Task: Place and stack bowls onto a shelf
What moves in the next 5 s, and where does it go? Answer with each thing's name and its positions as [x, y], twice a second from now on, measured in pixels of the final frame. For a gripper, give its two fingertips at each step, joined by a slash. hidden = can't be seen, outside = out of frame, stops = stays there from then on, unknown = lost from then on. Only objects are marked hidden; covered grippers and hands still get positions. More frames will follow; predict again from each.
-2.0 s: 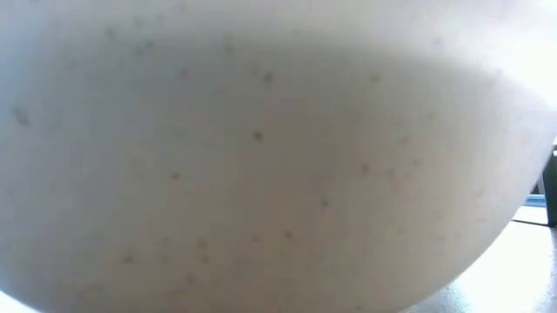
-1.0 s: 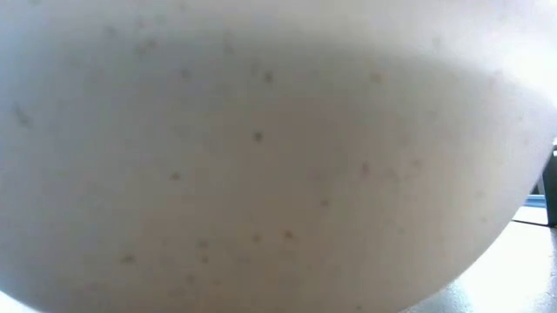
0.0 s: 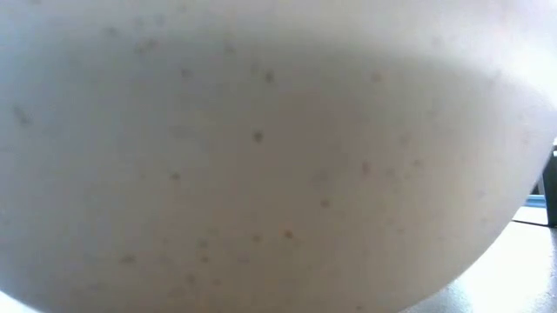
speckled cream bowl: [257, 135] [257, 135] [257, 135] [257, 135] [257, 135] [257, 135] [257, 135] [257, 135] [257, 135] [265, 134] [289, 112]

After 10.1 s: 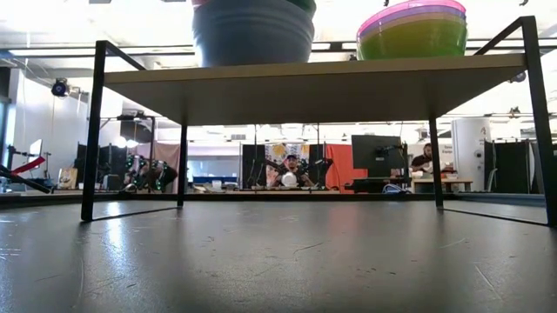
right gripper: outside outside outside [431, 38]/[439, 41] [432, 58]/[440, 61] [437, 67]/[444, 71] [439, 68]/[446, 71] [465, 37]/[471, 42] [489, 12]/[494, 17] [492, 14]/[498, 19] [464, 54]/[471, 58]

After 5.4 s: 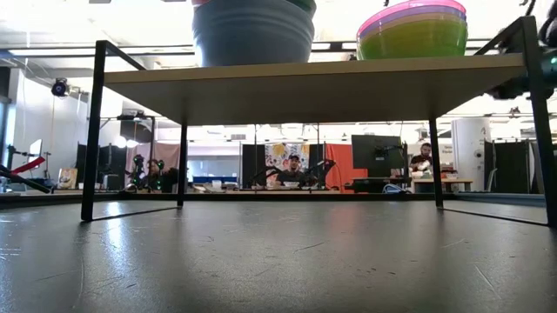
left gripper: outside outside outside outside [149, 51]/[155, 49] [157, 82]/[163, 80] [149, 94]/[155, 92] [145, 97]/[152, 95] stops
right gripper: [466, 90]/[473, 93] [452, 113]/[457, 115] stops

